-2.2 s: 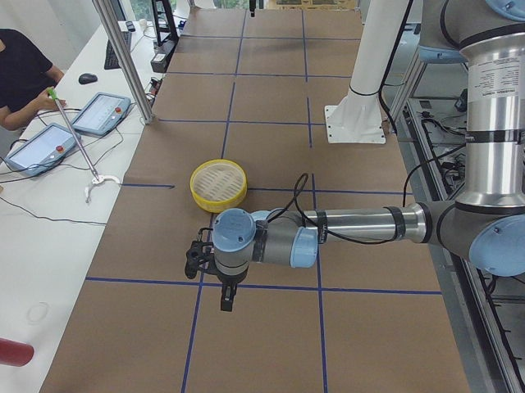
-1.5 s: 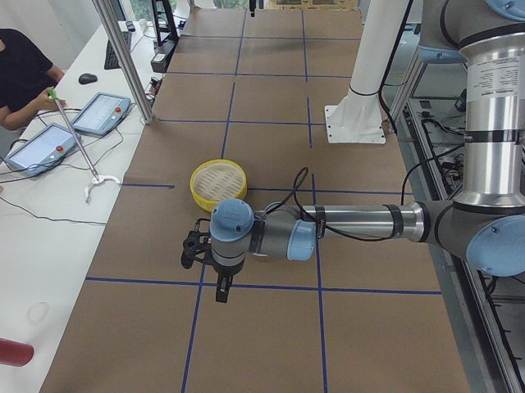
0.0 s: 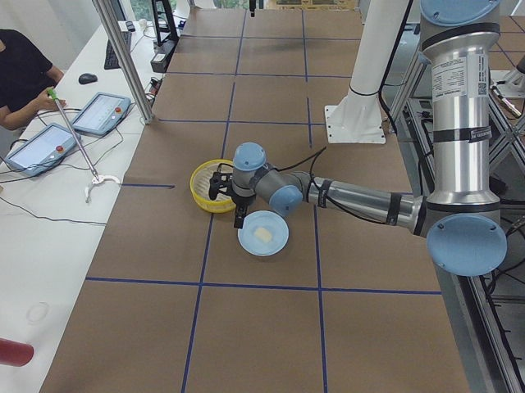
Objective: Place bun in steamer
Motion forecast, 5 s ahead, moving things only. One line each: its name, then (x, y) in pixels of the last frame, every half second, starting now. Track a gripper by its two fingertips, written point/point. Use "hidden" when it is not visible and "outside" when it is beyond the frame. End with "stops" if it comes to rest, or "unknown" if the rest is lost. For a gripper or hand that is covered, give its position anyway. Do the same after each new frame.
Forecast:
pale bun: (262, 235) (262, 235) (262, 235) (262, 235) (262, 235) (262, 235) (262, 235) (262, 234) (261, 229) (255, 215) (233, 190)
left gripper: (238, 228)/(240, 223) (249, 236)/(251, 230) (258, 242)/(259, 235) (261, 244)/(262, 235) (264, 245)/(265, 236) (265, 245)/(266, 236) (265, 243)/(266, 236) (265, 240)/(266, 235) (264, 236)/(265, 230) (258, 220)/(259, 215) (233, 195)/(234, 190)

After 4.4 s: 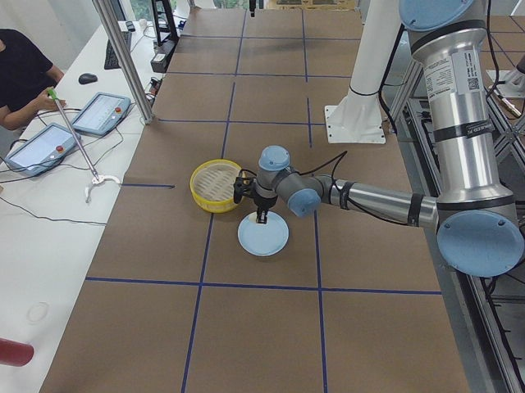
pale bun: (258, 218) (236, 193) (214, 170) (216, 174) (219, 177) (221, 181) (221, 181) (221, 182) hidden hidden hidden
left gripper: (262, 223)/(262, 219) (236, 199)/(238, 194) (213, 175)/(214, 170) (215, 179)/(216, 174) (217, 182)/(219, 177) (220, 185)/(221, 180) (216, 178)/(218, 173) (213, 171)/(215, 166) (207, 184)/(209, 178) (199, 215)/(202, 210) (199, 244)/(201, 238)

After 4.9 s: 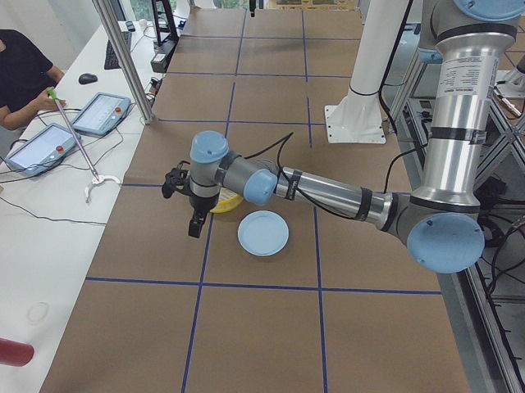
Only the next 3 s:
left gripper: (194, 237)/(196, 232) (211, 260)/(212, 254) (228, 282)/(229, 276) (236, 293)/(237, 288) stops

